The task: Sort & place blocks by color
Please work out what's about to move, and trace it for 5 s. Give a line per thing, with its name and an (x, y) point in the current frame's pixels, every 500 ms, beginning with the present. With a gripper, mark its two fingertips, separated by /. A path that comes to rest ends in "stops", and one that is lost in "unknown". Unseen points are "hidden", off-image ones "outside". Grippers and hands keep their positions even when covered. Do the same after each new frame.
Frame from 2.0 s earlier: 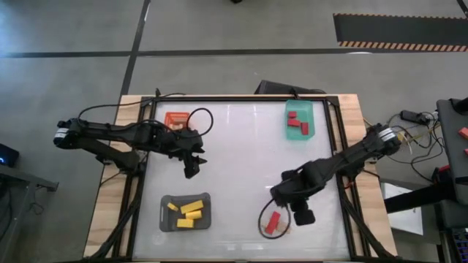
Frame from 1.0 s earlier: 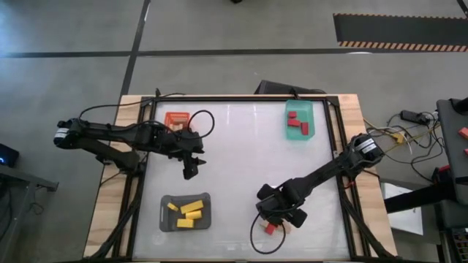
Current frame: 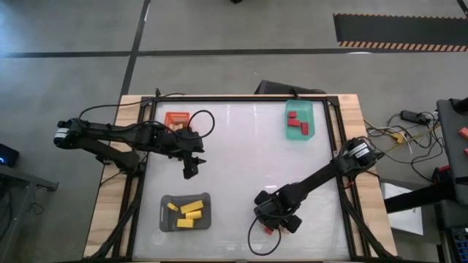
long red block: (271, 224) (268, 222) (269, 214) (275, 184) (276, 133) (292, 110) (297, 115) (301, 118) stops
robot's left gripper: (204, 152)/(205, 161) (204, 152)/(205, 161) (204, 151)/(206, 160) (204, 150)/(206, 158) (208, 146)/(210, 154) (208, 142)/(211, 151) stops
robot's right gripper: (278, 222)/(269, 215) (275, 220)/(270, 216) (278, 214)/(274, 209) (284, 190)/(281, 184) (280, 145)/(283, 141) (287, 117)/(293, 118) (294, 115)/(299, 115) (297, 123)/(303, 123) (297, 122)/(303, 122) (288, 128)/(293, 129) (278, 156)/(282, 157)

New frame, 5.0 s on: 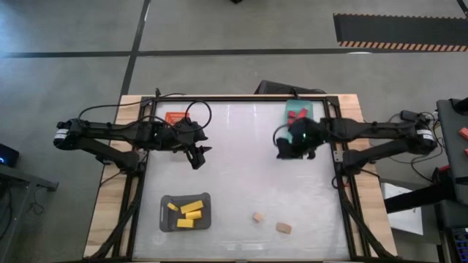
rectangular wooden block: (283, 228) (283, 228) (283, 228) hidden (283, 228) (283, 228) (284, 222) (284, 214) (269, 179) (253, 152) (246, 136)
robot's left gripper: (208, 139)/(211, 147) (208, 139)/(211, 147) (208, 139)/(211, 147) (208, 139)/(211, 147) (208, 139)/(211, 147) (208, 139)/(211, 147) (208, 139)/(211, 147) (209, 139)/(211, 147) (218, 140)/(220, 149) (223, 135)/(225, 144) (228, 131)/(229, 140)
robot's right gripper: (278, 156)/(282, 157) (283, 195)/(288, 195) (289, 227)/(291, 222) (286, 246)/(288, 235) (283, 237)/(286, 225) (284, 235)/(287, 223) (283, 233)/(285, 226) (286, 230)/(287, 224) (270, 183)/(272, 178) (253, 159)/(255, 154) (246, 139)/(247, 134)

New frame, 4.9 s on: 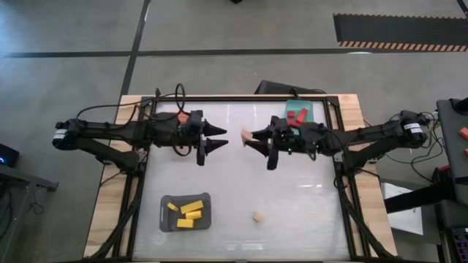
rectangular wooden block: (246, 137) (246, 135) (246, 136) (234, 135) (205, 131) (175, 126) (173, 130) stops
robot's left gripper: (226, 132)/(228, 140) (242, 130)/(243, 139) (248, 130)/(249, 137) (247, 130)/(249, 135) (228, 119)/(231, 124) (179, 120)/(184, 122) (171, 128)/(175, 131) (170, 128)/(176, 132) (175, 126)/(181, 130) (197, 119)/(203, 121) (220, 118)/(223, 120)
robot's right gripper: (246, 141)/(247, 136) (246, 141)/(246, 135) (246, 143)/(246, 137) (246, 146)/(246, 137) (254, 143)/(257, 132) (256, 140)/(260, 130) (256, 140)/(260, 130) (256, 140)/(260, 130) (260, 155)/(264, 148) (265, 185)/(269, 177) (273, 206)/(277, 198)

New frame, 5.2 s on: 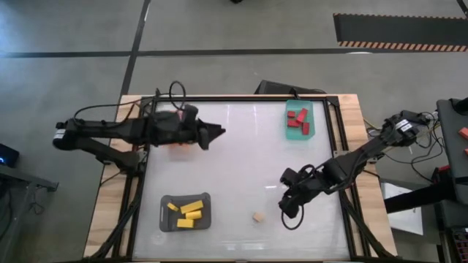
small wooden cube: (258, 217) (258, 217) (258, 216) (257, 216) (246, 211) (215, 197) (215, 197) (215, 197) (215, 197) (225, 183) (209, 154)
robot's left gripper: (221, 124)/(225, 127) (231, 139)/(235, 143) (232, 140)/(236, 144) (232, 139)/(236, 144) (232, 139)/(236, 143) (231, 138)/(235, 142) (222, 129)/(225, 133) (215, 124)/(217, 128) (214, 122)/(216, 126) (207, 115)/(209, 119) (181, 100)/(182, 106)
robot's right gripper: (280, 205)/(285, 196) (279, 216)/(279, 204) (258, 222)/(259, 211) (256, 221)/(258, 210) (254, 217)/(256, 210) (241, 213)/(242, 209) (223, 202)/(222, 190) (218, 204)/(216, 190) (214, 202)/(212, 193) (218, 194)/(217, 188) (214, 145)/(215, 140)

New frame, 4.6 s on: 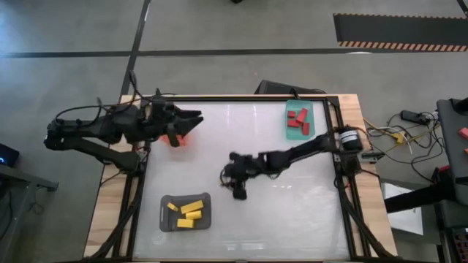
small wooden cube: (227, 180) (205, 148) (186, 123) (182, 127) (179, 127) stops
robot's left gripper: (203, 113)/(205, 118) (176, 97)/(177, 104) (170, 94)/(171, 100) (168, 93)/(168, 100) (164, 91)/(165, 97) (172, 131)/(172, 138) (173, 150)/(173, 151) (178, 158)/(178, 158) (180, 158)/(180, 158) stops
robot's right gripper: (221, 187)/(220, 181) (209, 138)/(210, 133) (183, 124)/(186, 121) (182, 129)/(185, 126) (181, 130)/(185, 125) (180, 132)/(182, 123) (209, 136)/(210, 130) (248, 143)/(248, 135) (276, 140)/(278, 132) (296, 141)/(297, 134) (298, 152)/(298, 145)

